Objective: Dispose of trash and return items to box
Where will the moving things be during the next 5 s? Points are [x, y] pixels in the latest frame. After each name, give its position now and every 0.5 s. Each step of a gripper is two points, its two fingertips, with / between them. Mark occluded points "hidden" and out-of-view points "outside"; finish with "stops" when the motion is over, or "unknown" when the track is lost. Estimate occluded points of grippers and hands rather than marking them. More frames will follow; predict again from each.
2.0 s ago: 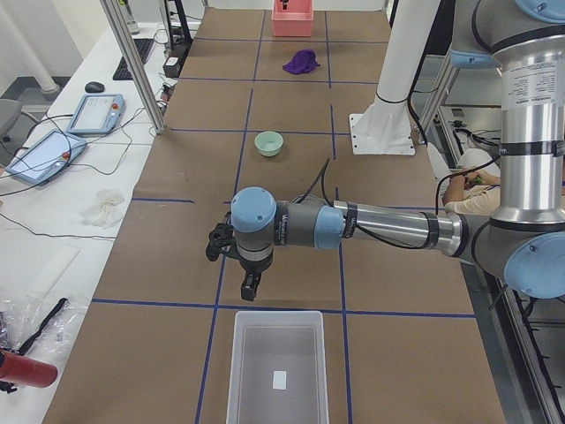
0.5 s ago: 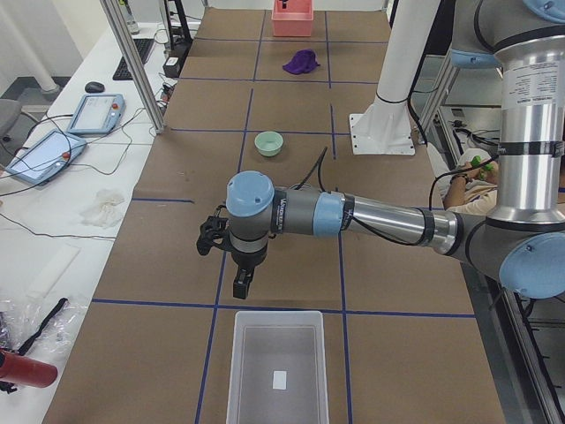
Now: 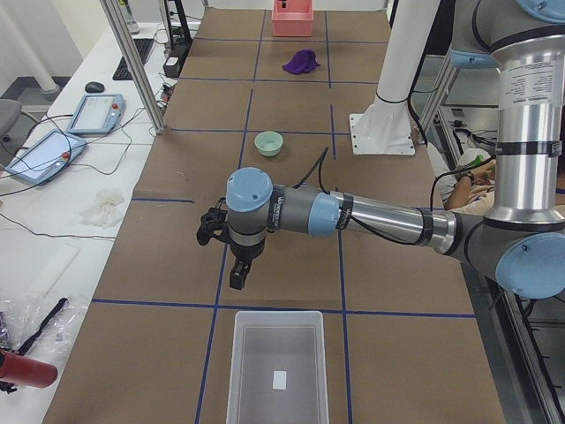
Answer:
yellow cup: hidden [263, 220] [263, 220] [263, 220] [263, 220] [263, 220] [262, 216] [259, 208] [259, 249] [259, 313] [261, 320]
robot's left gripper: [240, 285]/[252, 255] [236, 257]/[252, 233] [250, 234]/[259, 211] [252, 229]/[256, 207] [255, 235]/[259, 214] [259, 237]/[263, 217] [262, 230]/[262, 226] [260, 216]/[260, 215] [246, 245]/[246, 245] [248, 324]/[248, 323] [254, 342]/[255, 341]

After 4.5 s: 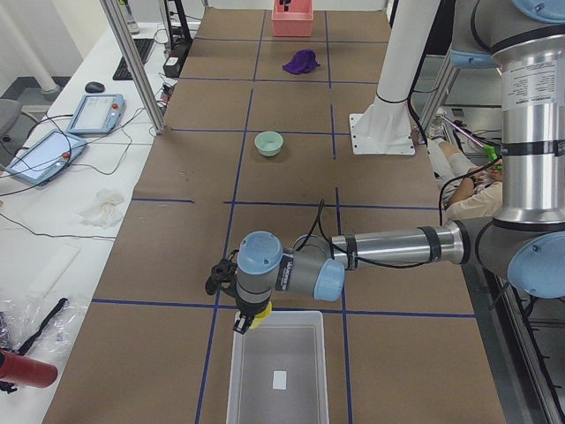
yellow cup: [259, 313] [261, 320] [263, 327] [264, 331] stops
purple cloth: [301, 62] [301, 62] [301, 62] [301, 62] [301, 62] [301, 62] [301, 62] [301, 62] [299, 53] [297, 43] [295, 35]
robot's left gripper: [247, 322]/[248, 321] [254, 342]/[255, 341] [255, 344]/[256, 343] [260, 341]/[261, 339] [258, 346]/[262, 336] [239, 322]/[250, 303] [226, 271]/[235, 248] [224, 244]/[233, 222] [228, 226]/[234, 206] [244, 200]/[247, 182] [274, 168]/[273, 152]
robot's right gripper: [286, 13]/[282, 7] [286, 13]/[282, 8] [287, 15]/[282, 10] [288, 17]/[283, 12] [288, 17]/[283, 12] [288, 24]/[284, 20] [295, 42]/[295, 38] [302, 55]/[303, 49] [305, 60]/[305, 56] [304, 49]/[304, 49] [296, 23]/[296, 23]

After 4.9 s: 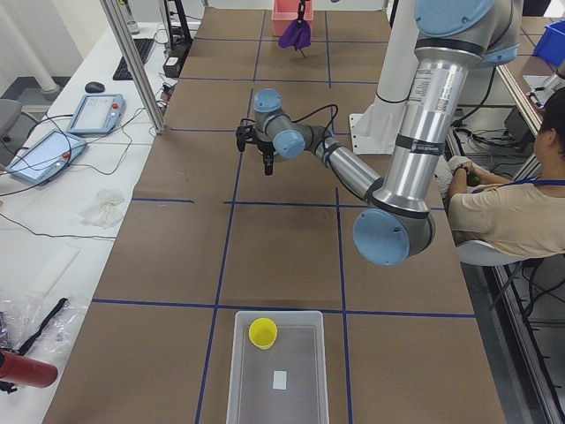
light green bowl: hidden hidden hidden [268, 143] [268, 143] [267, 140] [265, 133] [258, 150] [247, 193] [235, 235] [248, 292]
purple cloth: [295, 35] hidden hidden hidden hidden [294, 4] [296, 11] stops
robot's left gripper: [268, 175]/[268, 159] [281, 158]/[279, 143] [280, 161]/[277, 147] [277, 160]/[275, 146] [275, 159]/[274, 148] [274, 153]/[274, 152] [270, 148]/[270, 147] [252, 135]/[252, 134] [235, 157]/[235, 156] [216, 236]/[217, 235] [238, 339]/[238, 338]
robot's right gripper: [298, 29]/[298, 29] outside outside outside outside outside outside outside outside outside outside

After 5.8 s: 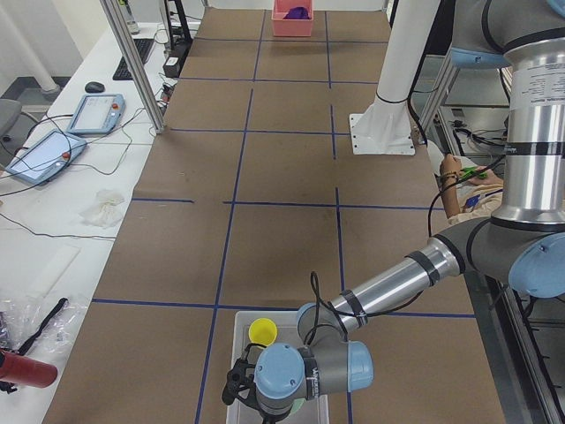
light green bowl: [282, 395] [284, 408] stops
robot's left gripper: [272, 418]/[272, 416] outside/[279, 422] [245, 404]/[254, 370] [221, 302]/[232, 271] [229, 240]/[239, 213] [240, 258]/[254, 231] [245, 279]/[259, 251] [249, 281]/[259, 252] [249, 289]/[258, 258] [251, 293]/[261, 262] [253, 294]/[262, 263]
robot's right gripper: [282, 0]/outside [282, 0]/outside outside outside [286, 3]/outside [285, 5]/outside [286, 6]/outside [286, 6]/outside [286, 6]/outside [290, 12]/[287, 5] [295, 12]/[291, 4]

